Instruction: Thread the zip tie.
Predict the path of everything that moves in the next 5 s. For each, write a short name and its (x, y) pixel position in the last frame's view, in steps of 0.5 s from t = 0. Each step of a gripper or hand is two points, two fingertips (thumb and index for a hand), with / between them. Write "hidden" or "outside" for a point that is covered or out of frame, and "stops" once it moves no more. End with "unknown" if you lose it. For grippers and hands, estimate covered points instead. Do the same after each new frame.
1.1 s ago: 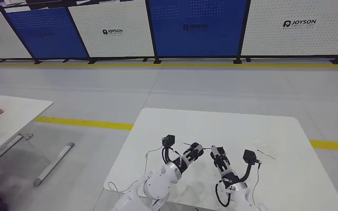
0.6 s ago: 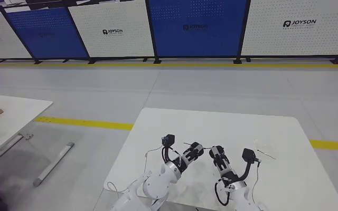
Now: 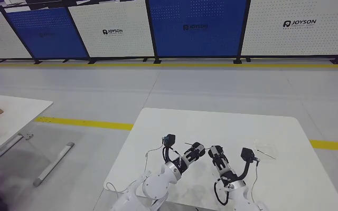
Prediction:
black zip tie: (204, 148) (205, 147) (205, 147) (205, 147) (205, 145) (204, 142) (203, 140) (203, 140) (203, 140) (203, 140) (206, 141)
robot's left gripper: (203, 145)/(203, 144) (198, 147)/(206, 142) (200, 143)/(202, 142) (201, 144)/(201, 143) (202, 144)/(202, 144) (197, 137)/(197, 137) (197, 137)/(197, 137) (197, 137)/(197, 137) (197, 137)/(197, 137) (197, 137)/(197, 137) (201, 138)/(201, 138)
robot's right gripper: (211, 146)/(211, 146) (214, 146)/(214, 146) (214, 146)/(214, 146) (213, 146)/(213, 146) (212, 146)/(213, 146) (214, 146)/(224, 155) (214, 146)/(224, 156) (216, 150)/(236, 157) (215, 152)/(236, 156) (215, 155)/(241, 155) (209, 155)/(236, 150)

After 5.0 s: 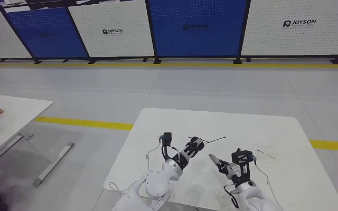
black zip tie: (206, 141) (211, 143) (212, 145) (213, 145) (213, 145) (213, 146) (213, 146) (213, 146) (213, 147) (211, 145) (209, 142)
robot's left gripper: (201, 138)/(201, 138) (205, 140)/(205, 140) (207, 141)/(207, 141) (207, 141)/(207, 141) (208, 142)/(208, 142) (210, 144)/(210, 144) (209, 143)/(210, 143) (211, 144)/(211, 143) (213, 143)/(213, 143) (216, 144)/(217, 143) (212, 141)/(212, 140)
robot's right gripper: (209, 155)/(236, 150) (209, 152)/(236, 151) (207, 153)/(232, 151) (209, 150)/(218, 148) (208, 149)/(218, 147) (209, 148)/(216, 146) (212, 147)/(212, 147) (210, 148)/(210, 148) stops

